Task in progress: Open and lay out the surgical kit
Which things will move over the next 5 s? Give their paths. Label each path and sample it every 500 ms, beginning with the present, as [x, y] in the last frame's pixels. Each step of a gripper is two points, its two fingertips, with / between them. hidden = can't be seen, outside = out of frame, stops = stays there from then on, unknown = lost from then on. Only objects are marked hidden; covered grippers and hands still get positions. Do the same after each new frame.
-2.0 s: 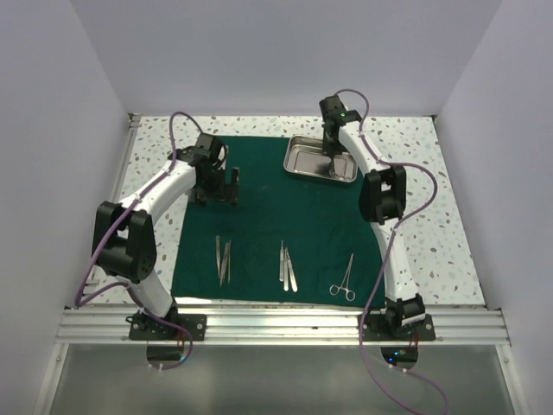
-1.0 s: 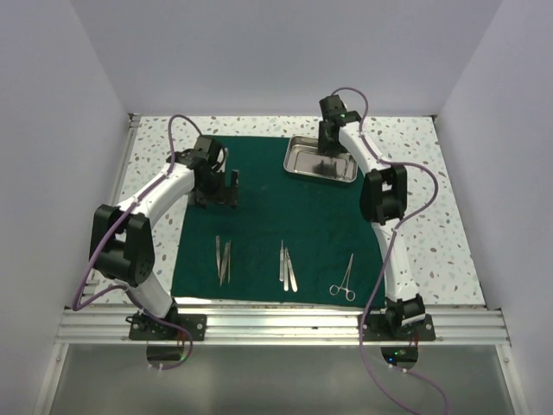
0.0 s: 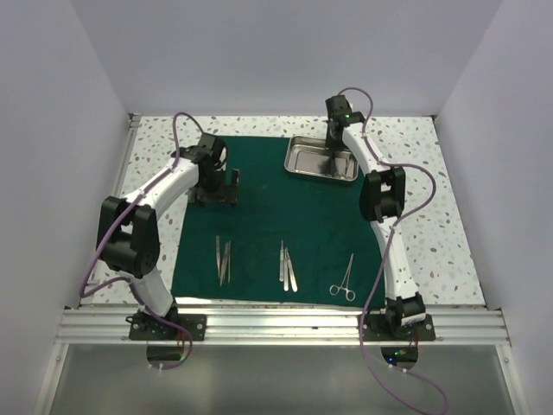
steel surgical scissors: [331, 167] [332, 165] [334, 162] [332, 165] [329, 170] [329, 170] [324, 163] [314, 151] [313, 159] stops
robot's right gripper: [335, 153]/[335, 153] [338, 151]/[338, 151] [348, 114]/[348, 114] [327, 122]/[352, 127] [319, 166]/[342, 171] [320, 166]/[341, 172] [326, 160]/[340, 165] [335, 159]/[335, 159] [328, 156]/[341, 162] [321, 136]/[336, 144] [325, 146]/[338, 151]

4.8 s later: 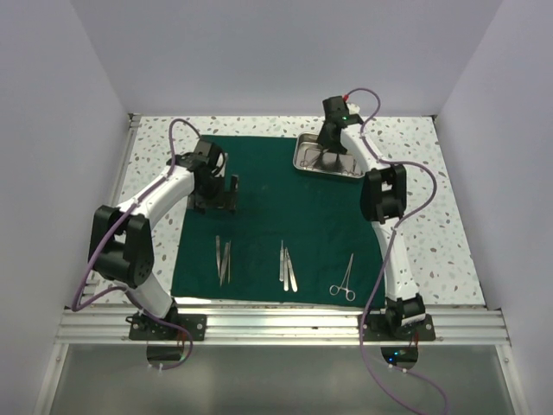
steel surgical scissors: [313, 160] [313, 160] [316, 161] [323, 164] [330, 165] [341, 183] [354, 255] [353, 279] stops
robot's left gripper: [205, 212]/[234, 213] [201, 216]/[230, 217] [197, 222]/[226, 223] [197, 222]/[226, 222] [197, 222]/[226, 222] [196, 220]/[226, 221] [207, 211]/[235, 211] [212, 210]/[240, 210] [209, 208]/[237, 208] [205, 209]/[234, 210] [203, 211]/[232, 211]
robot's right gripper: [325, 145]/[339, 151] [323, 146]/[333, 150] [325, 149]/[325, 149] [330, 154]/[330, 154] [338, 144]/[338, 144] [352, 142]/[352, 142] [359, 229]/[359, 229] [341, 255]/[370, 260] [337, 140]/[368, 146] [330, 164]/[355, 168] [348, 168]/[371, 174]

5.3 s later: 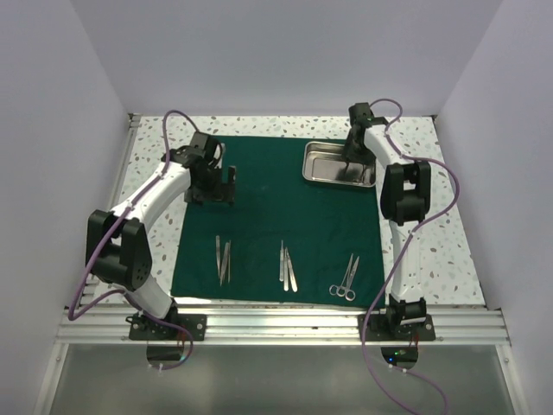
ring-handled steel forceps: [362, 174] [363, 174] [364, 175] [362, 173] [358, 171] [355, 171] [350, 173] [346, 175] stops
robot's left gripper: [203, 204]/[232, 204] [199, 206]/[229, 205] [199, 200]/[229, 199] [203, 186]/[233, 184] [199, 193]/[230, 192] [197, 201]/[227, 201] [199, 204]/[229, 204] [199, 205]/[230, 205] [198, 211]/[228, 212] [200, 214]/[229, 216] [198, 218]/[228, 221]
robot's right gripper: [350, 165]/[365, 169] [354, 168]/[373, 174] [356, 168]/[369, 175] [359, 161]/[365, 165] [361, 159]/[361, 160] [360, 162]/[360, 162] [360, 149]/[360, 149] [352, 139]/[368, 144] [346, 161]/[359, 164] [344, 162]/[353, 164] [344, 160]/[346, 161]

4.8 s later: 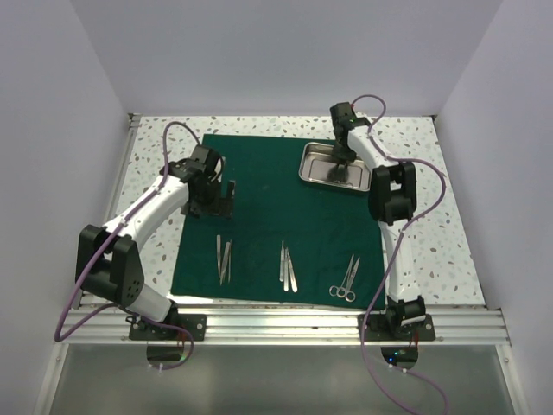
ring-handled steel forceps: [345, 175] [339, 173] [336, 168] [338, 159] [339, 169] [340, 177] [340, 177] [342, 173] stops
robot's left gripper: [199, 216]/[229, 218] [196, 218]/[226, 220] [195, 217]/[224, 219] [195, 214]/[225, 216] [196, 213]/[225, 215] [196, 214]/[225, 215] [196, 215]/[225, 216] [195, 217]/[224, 219] [196, 219]/[225, 221] [199, 212]/[228, 213] [201, 204]/[230, 205]
robot's right gripper: [342, 161]/[348, 162] [344, 161]/[344, 161] [345, 160]/[345, 160] [351, 131]/[351, 131] [345, 137]/[364, 142] [332, 169]/[350, 173] [326, 174]/[344, 177] [334, 166]/[342, 166] [344, 163]/[344, 163] [342, 160]/[342, 160] [347, 161]/[374, 165]

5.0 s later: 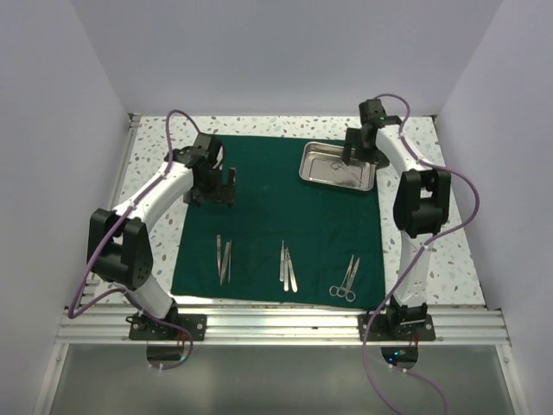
ring-handled steel forceps: [345, 170] [345, 170] [345, 170] [345, 170] [348, 169] [357, 170] [357, 170] [357, 170] [356, 176] stops
robot's left gripper: [201, 205]/[230, 206] [198, 217]/[228, 218] [198, 221]/[228, 222] [198, 223]/[228, 223] [198, 223]/[228, 223] [198, 224]/[228, 224] [198, 225]/[228, 225] [201, 226]/[231, 226] [204, 225]/[232, 225] [203, 227]/[232, 227] [201, 227]/[230, 229]
robot's right gripper: [349, 164]/[376, 168] [352, 171]/[377, 174] [354, 154]/[380, 156] [336, 169]/[360, 170] [344, 174]/[362, 175] [359, 172]/[361, 172] [360, 171]/[361, 171] [358, 158]/[359, 158] [342, 189]/[361, 189] [346, 193]/[358, 194] [353, 196]/[356, 197]

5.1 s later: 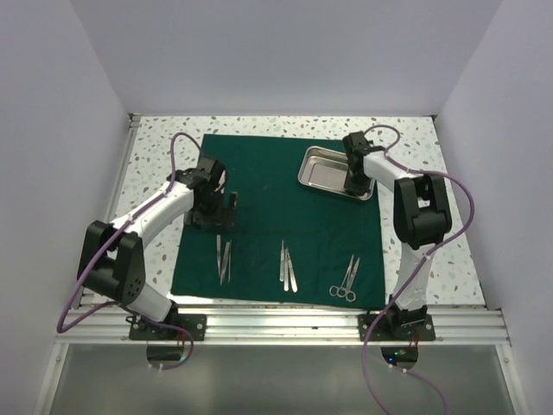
ring-handled steel forceps: [356, 180] [355, 178] [347, 162] [347, 164] [355, 161] [350, 202] [367, 284] [370, 299] stops
robot's left gripper: [201, 227]/[230, 229] [212, 222]/[241, 226] [220, 219]/[249, 222] [247, 184]/[275, 187] [256, 177]/[283, 183] [256, 176]/[282, 183] [259, 175]/[285, 183] [258, 180]/[284, 188] [259, 187]/[284, 195] [263, 194]/[287, 201] [253, 200]/[277, 204]
robot's right gripper: [354, 196]/[356, 197] [355, 192]/[355, 192] [353, 156]/[353, 156] [355, 153]/[355, 153] [364, 141]/[364, 141] [363, 185]/[363, 185] [351, 235]/[351, 235] [357, 242]/[377, 247] [368, 289]/[379, 297] [371, 289]/[382, 297] [373, 281]/[384, 290]

